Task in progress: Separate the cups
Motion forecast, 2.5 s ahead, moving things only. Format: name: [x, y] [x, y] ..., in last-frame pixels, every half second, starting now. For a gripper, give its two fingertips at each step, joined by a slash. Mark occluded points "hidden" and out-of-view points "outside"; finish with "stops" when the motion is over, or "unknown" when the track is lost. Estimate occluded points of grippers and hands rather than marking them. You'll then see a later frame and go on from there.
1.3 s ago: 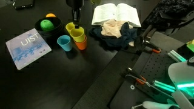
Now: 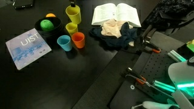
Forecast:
yellow plastic cup: [74, 15] [76, 17] [79, 19] [81, 20] [82, 20] [83, 19]
gripper: [73, 6]/[73, 6] [78, 7]/[78, 7] [80, 12]/[80, 13] [80, 14]/[80, 14] [81, 12]/[81, 14] [83, 10]/[81, 16]

